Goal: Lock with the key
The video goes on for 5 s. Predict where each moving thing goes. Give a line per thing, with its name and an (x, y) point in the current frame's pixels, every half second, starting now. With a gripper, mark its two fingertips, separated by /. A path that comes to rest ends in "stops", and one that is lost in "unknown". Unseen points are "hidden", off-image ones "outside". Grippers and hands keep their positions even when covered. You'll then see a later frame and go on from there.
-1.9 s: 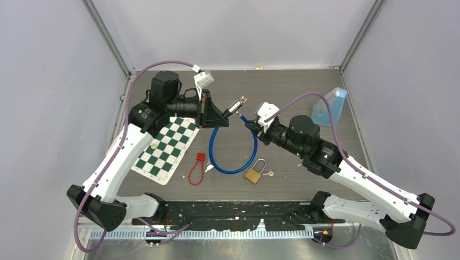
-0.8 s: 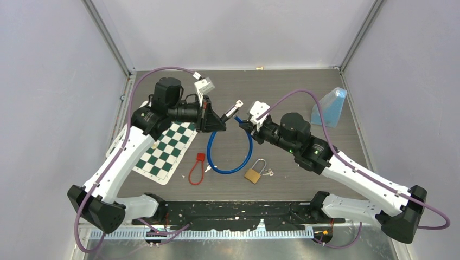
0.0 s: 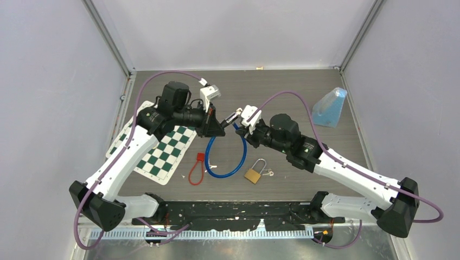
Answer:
small silver cable lock keys: (239, 111) (237, 111) (237, 115) (236, 114) (234, 122) (236, 125) (235, 125) (237, 124) (239, 124) (239, 120) (240, 118)
robot's left gripper: (225, 133)/(226, 134) (224, 133)/(225, 134) (225, 137)/(225, 138) (223, 134)/(223, 135) (220, 139)/(221, 140) (222, 142)/(223, 143) (221, 142)/(221, 143) (224, 144)/(224, 145) (227, 143)/(228, 144) (226, 140)/(227, 141) (227, 137)/(228, 138)
robot's right gripper: (237, 131)/(238, 129) (238, 129)/(239, 127) (239, 133)/(240, 132) (236, 131)/(237, 130) (232, 136)/(233, 134) (230, 137)/(238, 129) (230, 142)/(243, 131) (233, 137)/(235, 136) (239, 138)/(240, 136) (240, 138)/(241, 136) (241, 141)/(242, 139)

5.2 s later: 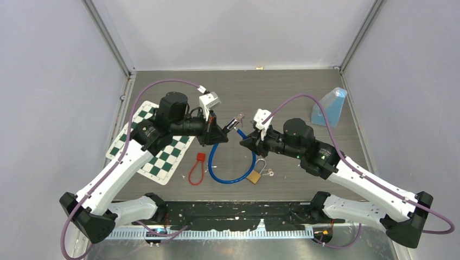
blue cable lock: (232, 153) (227, 152) (220, 156) (222, 157) stops
small silver cable lock keys: (240, 117) (236, 121) (237, 131) (239, 134) (238, 135) (236, 138) (234, 140) (234, 143) stops
robot's left gripper: (228, 138)/(228, 139) (223, 142)/(223, 143) (222, 146)/(222, 147) (222, 148)/(223, 148) (222, 148)/(222, 149) (221, 149)/(221, 150) (219, 150)/(219, 151) stops
robot's right gripper: (241, 142)/(242, 139) (235, 141)/(236, 138) (232, 143)/(234, 141) (233, 146)/(243, 133) (240, 127)/(249, 120) (235, 137)/(241, 133) (237, 137)/(238, 137) (236, 135)/(236, 135) (236, 138)/(239, 134) (238, 141)/(240, 137) (237, 143)/(237, 142)

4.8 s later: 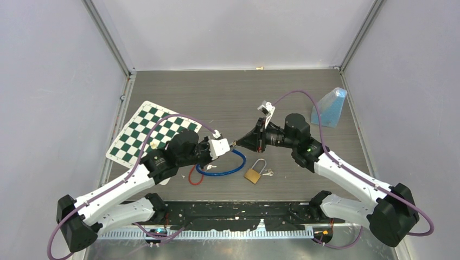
blue cable lock: (221, 160) (221, 161) (221, 162) (221, 162) (217, 154) (217, 154) (216, 151) (216, 147) (216, 145) (215, 147) (213, 150)
small silver cable lock keys: (234, 144) (236, 146) (237, 149) (238, 150) (237, 146) (236, 145) (234, 139) (233, 131) (232, 127) (231, 129) (231, 132)
robot's left gripper: (220, 153)/(220, 154) (220, 153)/(221, 155) (221, 156)/(222, 157) (221, 158)/(221, 159) (218, 152)/(218, 153) (218, 150)/(218, 151) (216, 146)/(216, 147) (214, 140)/(214, 141) (215, 139)/(216, 140) (213, 136)/(213, 137) (212, 137)/(212, 138)
robot's right gripper: (237, 142)/(238, 141) (239, 143)/(239, 143) (239, 147)/(239, 146) (238, 149)/(238, 149) (238, 144)/(238, 143) (238, 142)/(238, 142) (239, 153)/(238, 128) (239, 144)/(247, 121) (232, 142)/(237, 127) (229, 138)/(230, 135) (229, 146)/(232, 129)

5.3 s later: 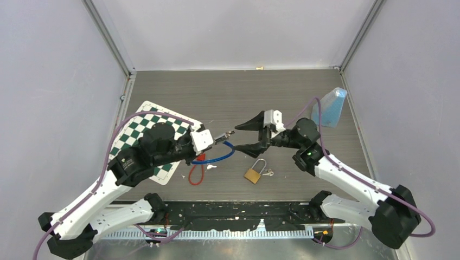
blue cable lock: (213, 151) (213, 154) (212, 156) (212, 155) (213, 153) (214, 151) (208, 156) (201, 162) (202, 158) (202, 154) (202, 154)
small silver cable lock keys: (231, 133) (232, 138) (232, 141) (233, 142) (238, 145) (242, 147) (237, 150) (230, 154) (231, 151) (231, 147) (230, 147)
robot's left gripper: (211, 144)/(212, 145) (214, 151)/(214, 152) (213, 150)/(213, 151) (211, 147)/(212, 149) (218, 152)/(218, 153) (220, 153)/(220, 154) (223, 150)/(223, 151) (208, 160)/(208, 161) (209, 155)/(210, 156) (209, 151)/(209, 153) (209, 151)/(209, 152)
robot's right gripper: (233, 146)/(235, 127) (231, 139)/(231, 134) (231, 141)/(231, 135) (232, 137)/(232, 135) (241, 143)/(241, 142) (242, 143)/(242, 142) (249, 142)/(249, 141) (252, 134)/(253, 123) (238, 148)/(237, 139) (234, 150)/(231, 138) (231, 148)/(230, 139)

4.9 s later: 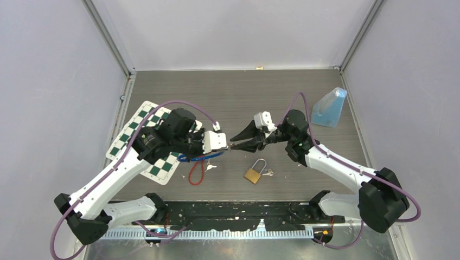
blue cable lock: (202, 154) (201, 153) (202, 153) (207, 152) (197, 152) (213, 126) (229, 121) (228, 122) (221, 127) (230, 132) (245, 137)
small silver cable lock keys: (231, 147) (229, 147) (230, 148) (236, 145) (250, 126) (253, 109) (261, 111) (259, 119) (255, 122) (248, 123) (241, 125)
robot's left gripper: (209, 151)/(209, 152) (208, 150)/(209, 152) (210, 151)/(210, 152) (213, 149)/(213, 150) (204, 148)/(204, 149) (216, 118)/(217, 118) (233, 108)/(234, 108) (230, 106)/(231, 106) (210, 113)/(211, 112) (206, 122)/(207, 121) (215, 125)/(231, 121)
robot's right gripper: (231, 147)/(230, 140) (230, 146)/(229, 141) (234, 144)/(233, 143) (238, 141)/(239, 140) (253, 123)/(253, 122) (257, 105)/(258, 105) (267, 109)/(268, 109) (265, 117)/(266, 117) (260, 119)/(261, 119) (256, 120)/(256, 120) (245, 123)/(246, 123)

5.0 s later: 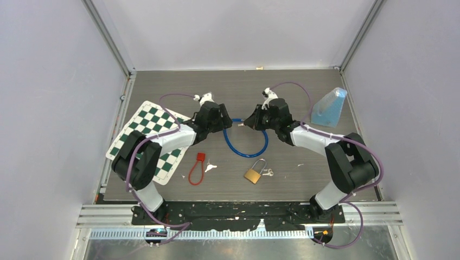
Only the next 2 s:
small silver cable lock keys: (242, 124) (239, 131) stops
robot's left gripper: (217, 125)/(230, 121) (200, 119)/(220, 115) (175, 123)/(198, 118) (149, 132)/(173, 128) (128, 139)/(151, 136)
robot's right gripper: (246, 123)/(247, 123) (243, 130)/(244, 130) (241, 130)/(259, 128) (280, 109)/(302, 111) (358, 115)/(380, 126)

